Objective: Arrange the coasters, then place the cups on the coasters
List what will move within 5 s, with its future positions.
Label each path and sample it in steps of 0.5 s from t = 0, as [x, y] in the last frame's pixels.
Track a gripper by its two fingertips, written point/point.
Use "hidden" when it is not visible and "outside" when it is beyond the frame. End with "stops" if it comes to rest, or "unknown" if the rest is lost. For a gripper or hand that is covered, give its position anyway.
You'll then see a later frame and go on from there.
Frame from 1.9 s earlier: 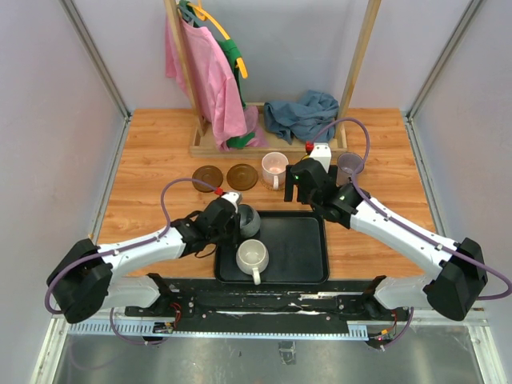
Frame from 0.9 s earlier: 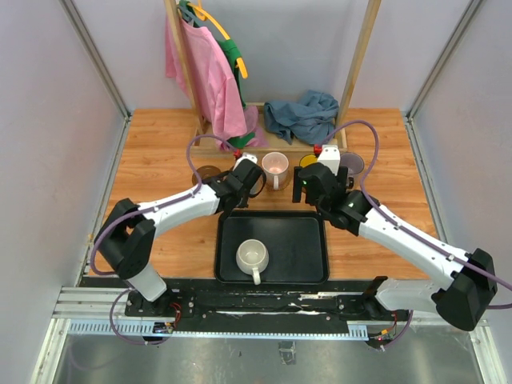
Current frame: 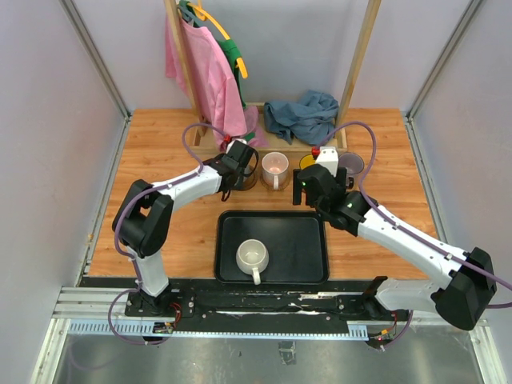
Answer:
robot's left gripper: [230, 183]/[234, 183] [235, 181]/[239, 181] [237, 182]/[241, 183] [237, 183]/[242, 183] [236, 184]/[240, 184] [235, 184]/[244, 184] [227, 183]/[247, 183] [217, 204]/[239, 204] [221, 228]/[241, 229] [205, 232]/[219, 230] [206, 233]/[220, 230]
robot's right gripper: [299, 190]/[328, 189] [299, 190]/[327, 189] [298, 191]/[327, 190] [296, 192]/[325, 191] [295, 194]/[323, 192] [294, 194]/[322, 192] [293, 194]/[321, 192] [286, 202]/[312, 194] [264, 233]/[282, 214] [249, 243]/[262, 222] [246, 249]/[258, 229]

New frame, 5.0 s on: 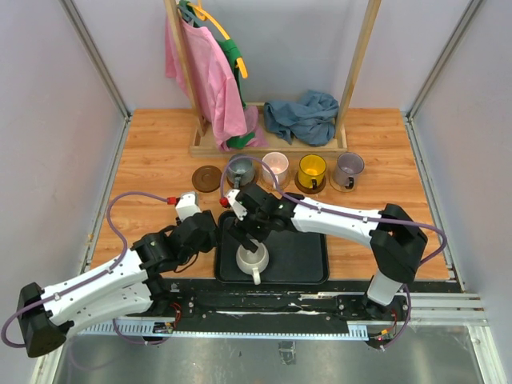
cream mug: [252, 258] [245, 243] [243, 238] [243, 238] [243, 237] [243, 236] [244, 233] [238, 224] [227, 206] [213, 182] [208, 164]
robot's left gripper: [206, 233]/[220, 230] [207, 231]/[223, 229] [217, 232]/[239, 235] [223, 239]/[241, 245] [228, 247]/[240, 252] [231, 251]/[241, 254] [236, 250]/[239, 252] [228, 240]/[232, 241] [211, 218]/[215, 218] [194, 199]/[198, 199] [203, 177]/[207, 176]
robot's right gripper: [245, 247]/[257, 228] [246, 227]/[263, 212] [250, 210]/[270, 196] [285, 193]/[310, 183] [287, 194]/[313, 185] [288, 196]/[313, 187] [288, 196]/[313, 188] [295, 199]/[321, 192] [319, 196]/[345, 194] stops

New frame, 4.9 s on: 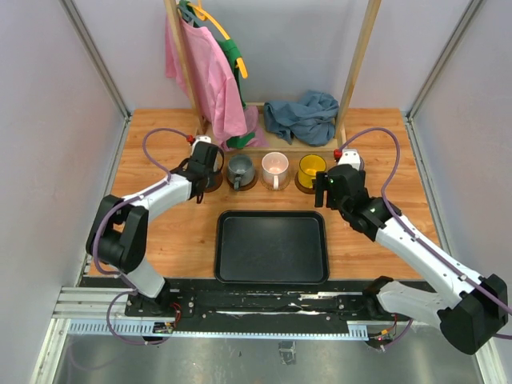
robot's left gripper: [202, 179]/[205, 178] [204, 179]/[208, 179] [203, 185]/[207, 185] [203, 185]/[207, 185] [202, 187]/[206, 186] [198, 181]/[209, 180] [195, 185]/[207, 184] [193, 188]/[205, 186] [184, 182]/[210, 178] [174, 187]/[202, 181] [156, 198]/[184, 187]
robot's right gripper: [320, 193]/[346, 192] [317, 192]/[342, 191] [315, 194]/[340, 192] [314, 195]/[338, 193] [312, 195]/[337, 194] [312, 195]/[337, 194] [312, 195]/[337, 194] [311, 195]/[336, 194] [314, 195]/[342, 194] [364, 189]/[395, 200] [379, 203]/[410, 218]

